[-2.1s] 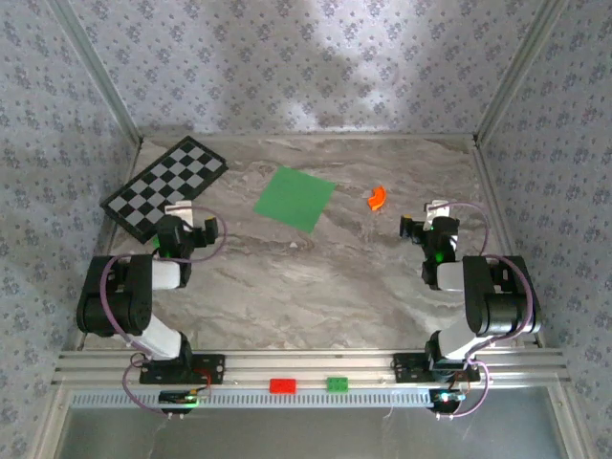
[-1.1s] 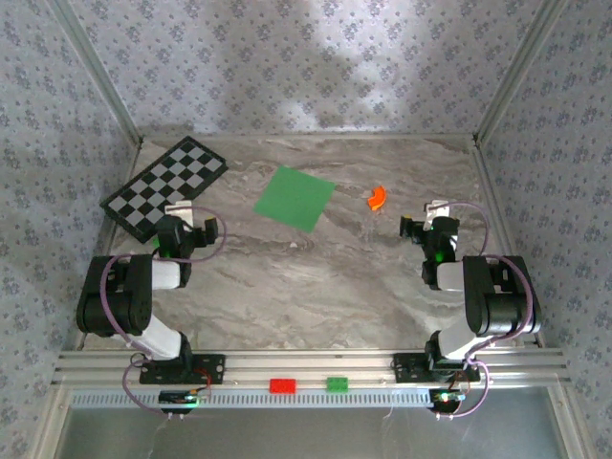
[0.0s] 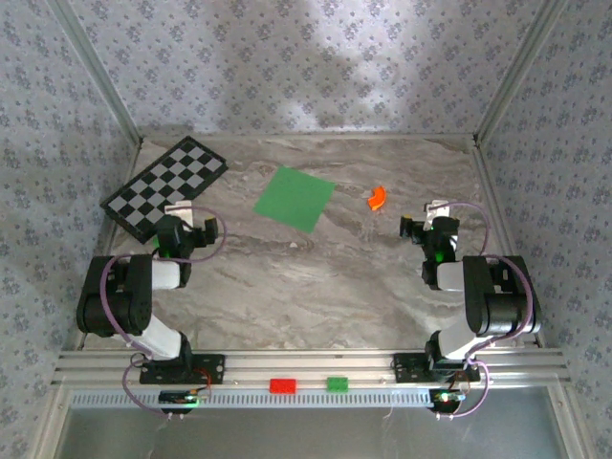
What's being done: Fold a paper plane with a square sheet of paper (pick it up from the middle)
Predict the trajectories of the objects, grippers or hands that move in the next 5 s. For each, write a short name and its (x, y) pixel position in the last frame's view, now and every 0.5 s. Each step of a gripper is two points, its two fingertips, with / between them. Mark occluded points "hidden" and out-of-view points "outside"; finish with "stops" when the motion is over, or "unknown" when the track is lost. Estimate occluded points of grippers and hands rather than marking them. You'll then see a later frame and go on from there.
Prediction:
green paper sheet: (295, 198) (295, 198) (295, 198) (295, 198) (295, 198) (297, 206) (294, 234) (287, 261) stops
robot's left gripper: (176, 221)/(208, 219) (176, 221)/(208, 219) (176, 221)/(208, 219) (162, 202)/(196, 195) (240, 191)/(263, 185) (281, 200)/(303, 198) (279, 241)/(303, 238) (272, 268)/(297, 263) (266, 260)/(293, 263) (269, 258)/(298, 267) (270, 256)/(299, 266)
robot's right gripper: (410, 216)/(443, 218) (409, 216)/(442, 218) (409, 217)/(441, 218) (416, 197)/(450, 203) (385, 223)/(408, 235) (354, 226)/(385, 233) (363, 242)/(400, 243) (369, 257)/(405, 264) (359, 259)/(390, 269) (356, 262)/(385, 273) (357, 267)/(386, 279)

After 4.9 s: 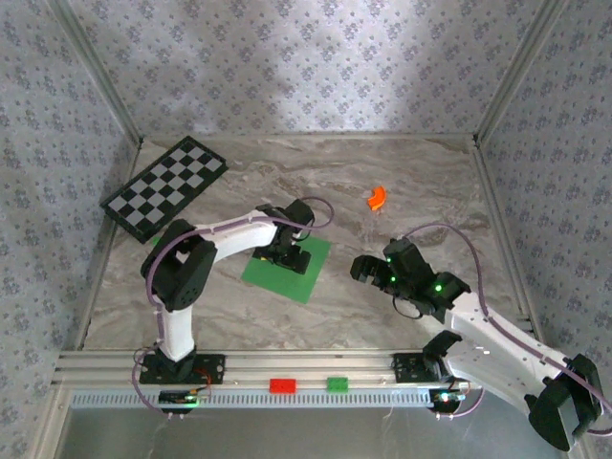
green paper sheet: (287, 266) (287, 266) (288, 266) (293, 269) (302, 276) (314, 275) (303, 282) (298, 281) stops
robot's left gripper: (267, 257)/(297, 268) (272, 256)/(301, 266) (274, 258)/(302, 267) (283, 264)/(302, 266) (293, 272)/(306, 270) (304, 275)/(313, 270) (291, 284)/(301, 277) (275, 279)/(293, 274) (269, 281)/(287, 278) stops
robot's right gripper: (357, 267)/(386, 279) (354, 269)/(383, 281) (354, 269)/(382, 282) (357, 268)/(385, 283) (369, 269)/(393, 290) (356, 260)/(377, 275) (347, 268)/(368, 281) (335, 260)/(357, 273) (327, 271)/(345, 279) stops

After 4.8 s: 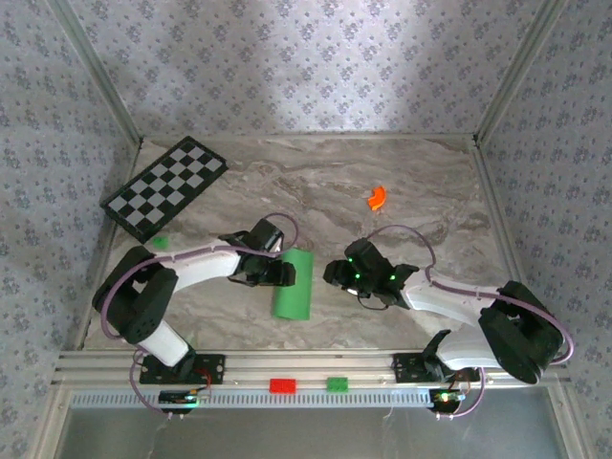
green paper sheet: (294, 283) (294, 284) (294, 284) (294, 284) (294, 284) (294, 284) (296, 285) (301, 286) stops
robot's left gripper: (269, 281)/(290, 281) (269, 281)/(291, 281) (268, 283)/(291, 283) (268, 283)/(292, 284) (268, 283)/(292, 283) (268, 283)/(292, 283) (269, 281)/(293, 281) (283, 269)/(304, 266) (283, 284)/(299, 280) (285, 287)/(298, 285) (285, 287)/(296, 286)
robot's right gripper: (328, 274)/(343, 281) (329, 275)/(344, 282) (330, 277)/(346, 284) (330, 277)/(346, 284) (324, 283)/(329, 285) (309, 284)/(309, 284) (303, 286)/(304, 286) (315, 288)/(315, 288) (315, 288)/(315, 288) (315, 288)/(315, 288) (321, 280)/(323, 281)

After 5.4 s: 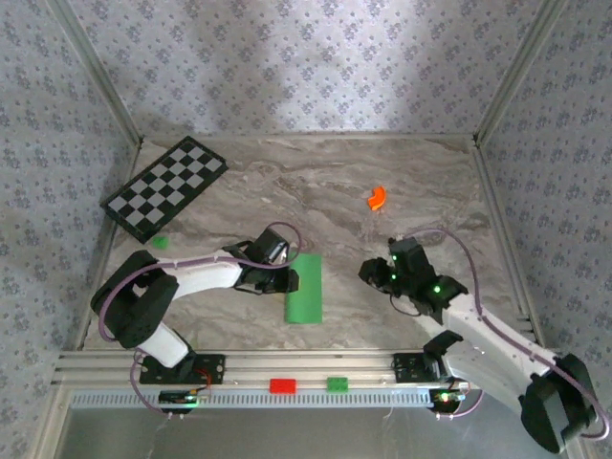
robot's right gripper: (360, 270)/(365, 273) (367, 278)/(371, 282) (365, 280)/(370, 283) (361, 284)/(366, 287) (357, 287)/(363, 290) (351, 286)/(357, 289) (341, 285)/(344, 286) (340, 283)/(343, 284) (338, 286)/(341, 287) (335, 288)/(337, 289) (326, 285)/(326, 285)

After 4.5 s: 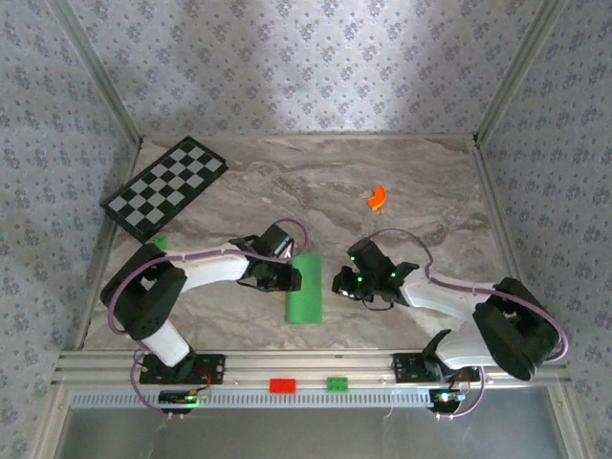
green paper sheet: (304, 289) (304, 289) (305, 288) (312, 286) (317, 285) (321, 283) stops
robot's left gripper: (284, 288)/(296, 288) (284, 288)/(296, 288) (284, 288)/(296, 288) (284, 287)/(298, 286) (291, 258)/(292, 258) (311, 265)/(311, 265) (319, 269)/(319, 269) (306, 283)/(306, 283) (310, 269)/(310, 269) (307, 275)/(307, 275) (306, 266)/(306, 266)
robot's right gripper: (335, 288)/(337, 288) (326, 285)/(326, 285) (312, 284)/(312, 284) (312, 286)/(312, 286) (329, 281)/(329, 281) stops

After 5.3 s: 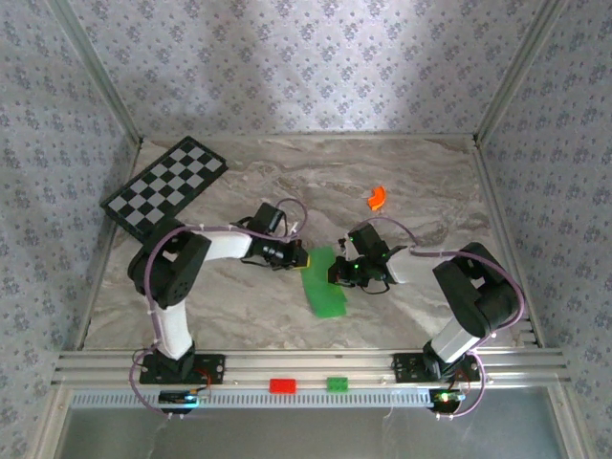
robot's left gripper: (308, 265)/(308, 265) (304, 265)/(304, 265) (306, 258)/(306, 258) (300, 255)/(300, 255) (293, 245)/(293, 245) (309, 271)/(309, 271) (306, 288)/(307, 288) (297, 295)/(297, 295) (313, 284)/(313, 284) (306, 304)/(306, 304) (306, 301)/(306, 301)

